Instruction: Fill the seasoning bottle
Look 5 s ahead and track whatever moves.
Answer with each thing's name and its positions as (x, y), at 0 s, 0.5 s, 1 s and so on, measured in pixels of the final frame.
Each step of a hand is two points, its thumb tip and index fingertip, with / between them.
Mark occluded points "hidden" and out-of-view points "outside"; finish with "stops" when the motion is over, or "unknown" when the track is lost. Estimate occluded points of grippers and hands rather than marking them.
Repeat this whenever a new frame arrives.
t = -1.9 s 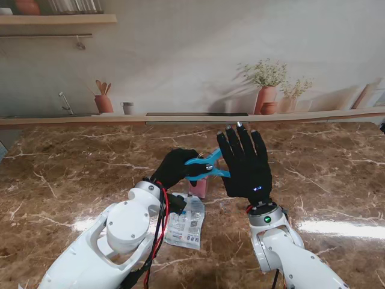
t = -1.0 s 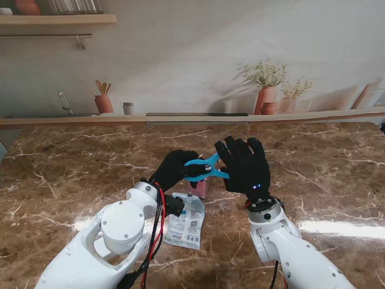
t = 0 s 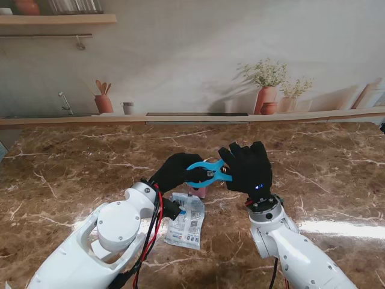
left robot hand: (213, 173)/(203, 167) (212, 171)/(205, 165) (212, 173)/(205, 166) (211, 173)/(205, 166) (210, 173)/(204, 167) (208, 173)/(203, 170) (209, 171)/(202, 175) (205, 171)/(199, 177) (205, 170)/(199, 177) (207, 170)/(200, 178) (209, 170)/(202, 176)
right robot hand: (230, 178)/(221, 150) (229, 178)/(218, 150) (227, 180)/(218, 153) (226, 181)/(218, 154) (225, 181)/(217, 154) (223, 182)/(217, 152) (216, 183)/(217, 139) (215, 186)/(222, 135) (229, 181)/(227, 138) (230, 176)/(225, 143) (232, 177)/(227, 150)

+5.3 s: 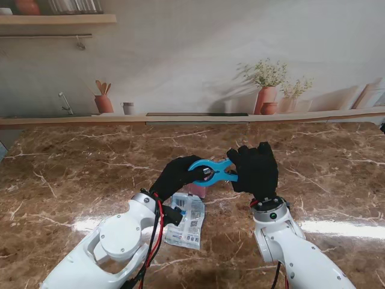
blue plastic clip: (214, 171) (222, 172) (220, 174) stops
white and blue seasoning packet: (186, 220) (186, 220) (186, 220) (186, 221) (186, 223) (186, 223) (190, 214) (193, 223) (187, 227) (184, 230) (185, 231)
left robot hand: (210, 170)/(204, 173) (185, 168)/(182, 163) (183, 184)/(179, 177) (181, 200)/(177, 191) (182, 204)/(179, 194) (183, 205)/(182, 195) (187, 196)/(190, 188) (188, 206)/(195, 201) (179, 212)/(187, 209) (174, 221)/(182, 217) (178, 230)/(184, 219)
right robot hand: (235, 177)/(230, 153) (240, 179)/(238, 155) (238, 181)/(236, 157) (236, 182)/(234, 160) stops

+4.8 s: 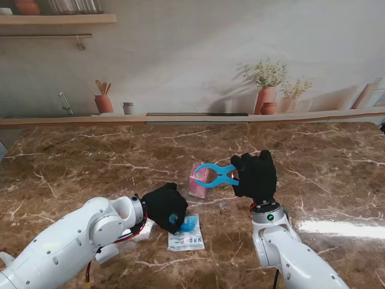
blue plastic clip: (218, 175) (217, 175) (217, 175) (217, 175) (217, 184) (215, 197) (212, 211) (211, 215) (210, 217) (208, 219) (208, 221)
left robot hand: (177, 232)/(182, 221) (180, 225)/(186, 216) (181, 221)/(187, 213) (180, 222)/(184, 212) (180, 221)/(184, 212) (182, 221)/(185, 212) (183, 221)/(187, 211) (184, 221)/(188, 211) stops
right robot hand: (235, 182)/(233, 160) (234, 182)/(233, 160) (234, 182)/(232, 160) (234, 182)/(232, 160) (234, 191)/(230, 168) (233, 204)/(227, 180) (231, 219)/(222, 195) (231, 223)/(222, 198) (231, 227)/(222, 200) (230, 230)/(221, 203) (228, 234)/(221, 205)

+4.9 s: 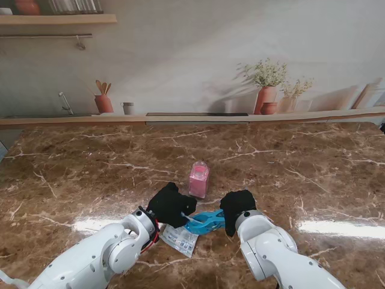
blue plastic clip: (208, 221) (208, 222) (208, 222) (211, 219) (216, 219) (223, 220) stops
white and blue seasoning packet: (182, 235) (182, 235) (183, 235) (186, 234) (190, 234) (194, 234) stops
left robot hand: (186, 221)/(190, 212) (188, 221)/(191, 213) (189, 221)/(192, 213) (190, 219)/(193, 211) (194, 219)/(197, 210) (200, 217)/(202, 208) (195, 209)/(197, 194) (186, 199)/(184, 182) (182, 195)/(179, 179) (180, 194)/(177, 179) (179, 196)/(175, 180)
right robot hand: (229, 234)/(221, 205) (225, 237)/(220, 206) (221, 237)/(220, 207) (215, 230)/(216, 200) (214, 224)/(218, 194) (216, 215)/(223, 186) (207, 196)/(219, 165) (198, 177)/(211, 145) (211, 168)/(216, 140) (213, 168)/(214, 143) (215, 179)/(208, 153)

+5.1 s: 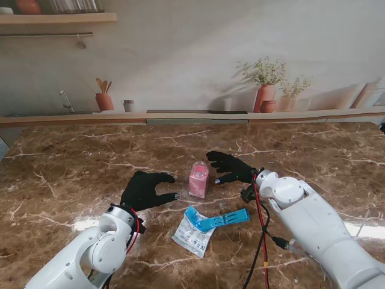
glass bottle with pink seasoning: (199, 180) (199, 180) (199, 180) (198, 179) (196, 179) (201, 179) (206, 178) (211, 177) (217, 176) (223, 172) (233, 160)
left robot hand: (179, 196)/(174, 181) (179, 196)/(174, 180) (178, 195)/(174, 180) (177, 195)/(173, 181) (176, 195)/(171, 182) (174, 195)/(169, 182) (173, 195)/(168, 182) (173, 194)/(168, 182) (173, 193)/(168, 182) (171, 191)/(165, 180) (164, 193)/(160, 181)
right robot hand: (216, 181)/(206, 155) (212, 185)/(202, 158) (205, 185)/(192, 159) (200, 186)/(185, 163) (196, 187)/(185, 170) (199, 185)/(191, 167) (202, 184)/(197, 165) (206, 183)/(201, 164) (209, 181)/(206, 163) (213, 176)/(209, 163) (221, 169)/(219, 150)

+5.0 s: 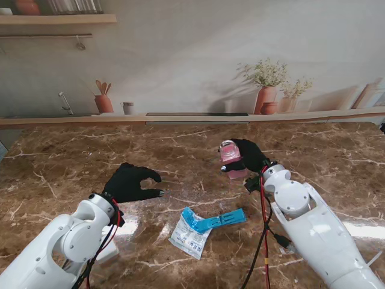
glass bottle with pink seasoning: (233, 160) (233, 162) (233, 165) (234, 171) (234, 172) (233, 173) (237, 175) (242, 160) (226, 164) (221, 165) (220, 165)
left robot hand: (164, 193)/(160, 181) (155, 200)/(151, 186) (148, 205)/(145, 191) (152, 205)/(149, 191) (153, 204)/(150, 190) (153, 202)/(150, 189) (152, 202)/(149, 189) (138, 220)/(146, 199) (111, 226)/(144, 213) (96, 253)/(134, 238) (93, 259)/(131, 238)
right robot hand: (221, 169)/(219, 150) (220, 169)/(221, 149) (219, 171)/(223, 150) (220, 174)/(226, 155) (221, 177)/(226, 158) (223, 181)/(226, 161) (224, 181)/(230, 161) (229, 172)/(230, 147) (215, 182)/(215, 152) (210, 182)/(211, 153) (208, 182)/(211, 154)

